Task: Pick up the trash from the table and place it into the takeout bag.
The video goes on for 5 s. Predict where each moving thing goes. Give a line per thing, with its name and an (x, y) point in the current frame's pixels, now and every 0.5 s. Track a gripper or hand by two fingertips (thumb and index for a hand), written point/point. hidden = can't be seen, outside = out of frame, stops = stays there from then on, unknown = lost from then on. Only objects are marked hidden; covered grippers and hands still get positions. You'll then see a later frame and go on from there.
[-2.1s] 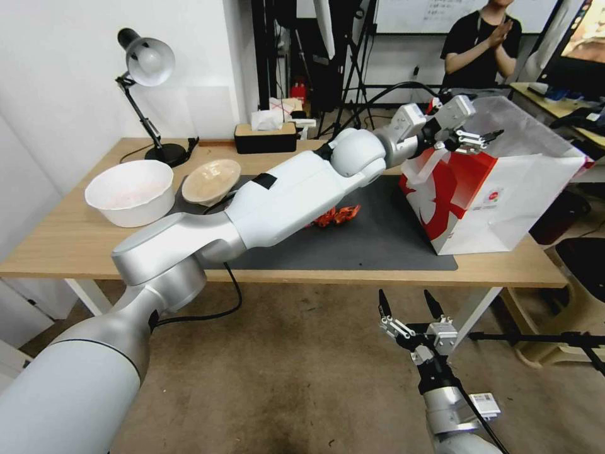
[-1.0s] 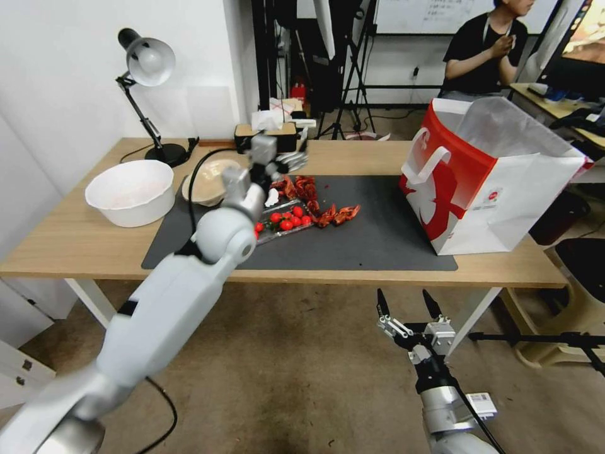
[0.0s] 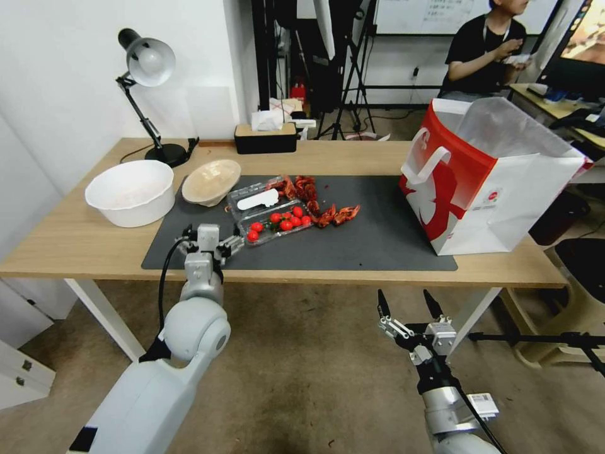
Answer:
beige paper bowl: (212, 183) (212, 183) (212, 183) (212, 183) (212, 183) (212, 183) (212, 183) (212, 183) (212, 183) (216, 183) (219, 147)
hand on the left: (514, 40)/(523, 41) (509, 53)/(518, 56) (497, 64)/(506, 71) (506, 59)/(514, 64) (508, 57)/(517, 61) (506, 58)/(516, 61) (504, 56)/(514, 58) (500, 57)/(508, 63) (500, 57)/(509, 56) (496, 72)/(503, 77) (489, 71)/(497, 80)
hand on the right: (516, 58)/(527, 60) (511, 55)/(517, 59) (506, 62)/(503, 69) (509, 64)/(510, 70) (510, 63)/(514, 68) (510, 60)/(516, 63) (508, 58)/(514, 61) (506, 64)/(512, 67) (506, 57)/(510, 60) (501, 71)/(498, 78) (511, 71)/(517, 75)
robot's left gripper: (193, 225)/(235, 224) (184, 247)/(227, 243) (173, 264)/(218, 259) (170, 267)/(215, 262) (177, 238)/(215, 223) (199, 218)/(223, 191) (201, 213)/(222, 185) (198, 208)/(217, 182) (203, 204)/(213, 190) (205, 196)/(205, 196) (203, 163)/(203, 163)

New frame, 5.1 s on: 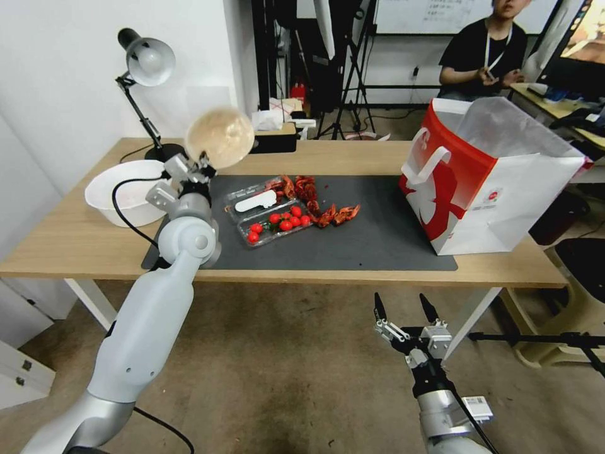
beige paper bowl: (219, 138) (276, 78) (389, 53) (469, 67) (510, 88) (496, 113) hidden hidden hidden hidden hidden
hand on the left: (488, 70)/(496, 79) (502, 65)/(510, 70) (505, 52)/(515, 55) outside outside (495, 46)/(504, 46) (503, 55)/(514, 59) (505, 61)/(516, 66) (503, 67)/(514, 74) (501, 65)/(510, 71) (498, 62)/(507, 68)
hand on the right: (514, 71)/(523, 74) (507, 67)/(510, 73) (509, 54)/(514, 58) outside outside (504, 63)/(507, 68) (505, 68)/(505, 72) (505, 69)/(507, 75) (496, 81)/(489, 88) (498, 74)/(496, 81) (501, 68)/(502, 74)
robot's left gripper: (203, 152)/(204, 151) (253, 89)/(254, 89) (330, 63)/(330, 63) (438, 51)/(438, 51) (480, 82)/(480, 83) (467, 77)/(478, 92) (417, 74)/(454, 107) (330, 111)/(372, 132) (254, 157)/(297, 168) (198, 204)/(243, 211) (185, 245)/(232, 248)

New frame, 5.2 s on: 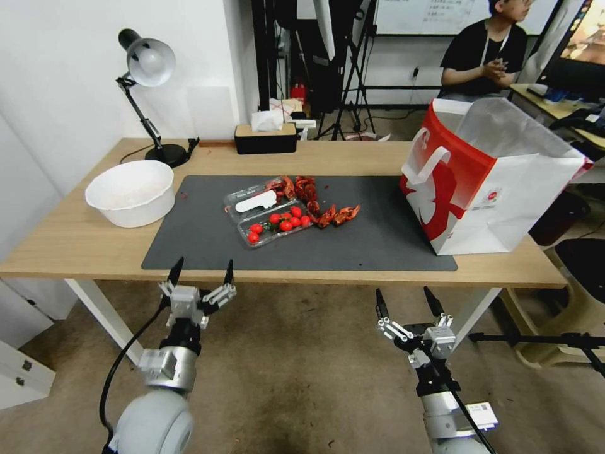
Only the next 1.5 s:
hand on the right: (502, 65)/(505, 71) (502, 61)/(506, 66) (503, 57)/(506, 61) (503, 55)/(507, 59)
robot's left gripper: (185, 259)/(231, 262) (186, 280)/(232, 284) (186, 280)/(232, 283) unknown

